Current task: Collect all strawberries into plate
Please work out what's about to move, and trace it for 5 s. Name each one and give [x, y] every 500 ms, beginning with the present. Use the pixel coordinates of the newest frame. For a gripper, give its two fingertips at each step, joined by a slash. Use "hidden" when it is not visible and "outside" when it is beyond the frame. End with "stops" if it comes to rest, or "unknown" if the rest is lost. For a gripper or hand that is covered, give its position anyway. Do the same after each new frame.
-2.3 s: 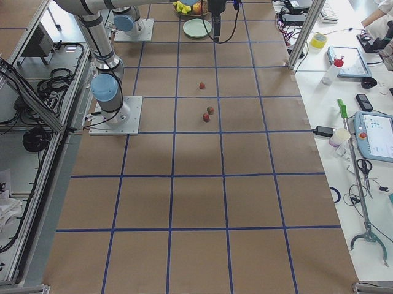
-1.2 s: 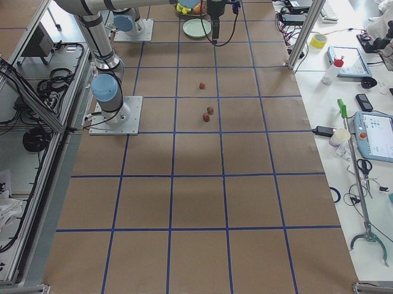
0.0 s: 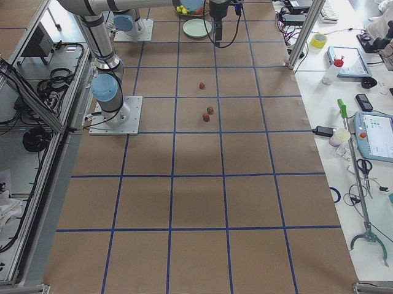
robot's right gripper: [216, 34]/[217, 46] [218, 35]/[219, 47] [222, 37]/[223, 49] [223, 36]/[224, 48] [223, 36]/[225, 48] [223, 36]/[224, 48] [223, 36]/[224, 48] [221, 43]/[222, 55] [218, 64]/[219, 76] [212, 73]/[214, 84] [206, 77]/[207, 88]

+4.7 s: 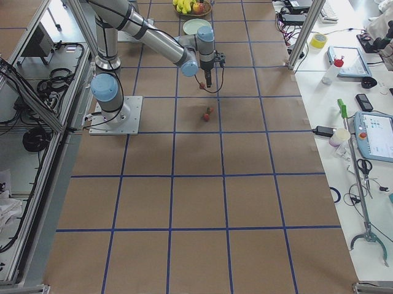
red strawberry: [202, 86] [202, 86] [203, 83] [205, 79] [200, 62] [201, 55] [204, 56] [205, 56] [205, 56] hidden hidden
robot's right gripper: [208, 76]/[209, 87] [203, 78]/[205, 89] [202, 82]/[203, 89] [205, 81]/[205, 85] [203, 56]/[202, 60] [197, 54]/[196, 58] [197, 53]/[194, 61] [203, 51]/[200, 61] [215, 71]/[214, 82] [215, 87]/[217, 98] [214, 91]/[218, 102]

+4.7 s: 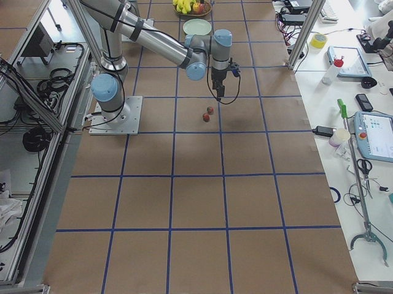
red strawberry: [210, 110] [210, 110] [210, 110] [210, 110] [210, 110] [210, 109] [206, 95] [202, 81] [198, 67] [194, 58] [192, 59]
robot's right gripper: [215, 90]/[218, 100] [212, 93]/[216, 103] [213, 97]/[217, 107] [214, 100]/[218, 110] [212, 104]/[215, 115] [210, 105]/[212, 114] [210, 107]/[212, 111] [206, 82]/[206, 86] [197, 63]/[196, 67] [196, 56]/[195, 60] [198, 57]/[195, 62]

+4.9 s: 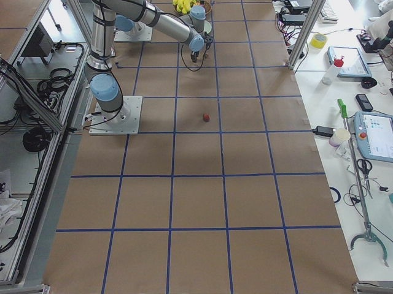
red strawberry: [206, 117] [206, 117] [206, 117] [206, 117] [206, 117] [206, 117] [206, 116] [206, 104] [207, 79] [204, 60] [203, 60]
robot's right gripper: [197, 57]/[195, 61] [205, 53]/[202, 63] [215, 73]/[213, 84] [210, 102]/[207, 113] [208, 108]/[205, 119] [210, 110]/[208, 120] [208, 115]/[207, 119] [209, 109]/[208, 113] [209, 75]/[208, 79] [207, 57]/[205, 61] [206, 57]/[204, 60]

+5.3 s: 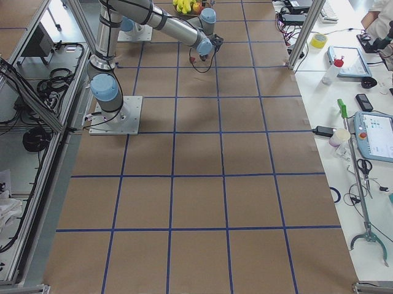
red strawberry: hidden hidden [205, 56] [205, 56] [205, 56] [205, 56] [205, 52] [205, 41] [204, 30] [203, 23] [200, 24]
robot's left gripper: outside/[204, 7] [203, 0]/[205, 8] [207, 12]/[210, 19] [207, 32]/[211, 38] [206, 44]/[212, 50] [204, 50]/[210, 56] [204, 54]/[207, 57] [209, 47]/[211, 49] [208, 27]/[210, 30] [199, 21]/[200, 24] [195, 21]/[196, 23]
robot's right gripper: [206, 57]/[204, 61] [216, 48]/[212, 58] [227, 60]/[225, 72] [227, 43]/[227, 56] [221, 31]/[222, 43] [220, 34]/[222, 47] stops

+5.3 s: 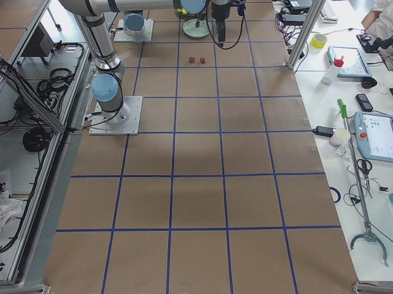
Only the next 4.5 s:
red strawberry: [203, 60] [203, 60] [203, 60] [203, 60] [203, 60] [204, 47] [206, 27] [205, 25] [202, 28] [201, 29]
robot's left gripper: [196, 17]/[199, 23] [204, 23]/[207, 30] [207, 41]/[208, 48] [206, 53]/[206, 60] [204, 59]/[205, 62] [208, 52]/[209, 54] [211, 25]/[212, 28] [201, 22]/[202, 24] [200, 19]/[202, 25] [202, 22]/[204, 29]

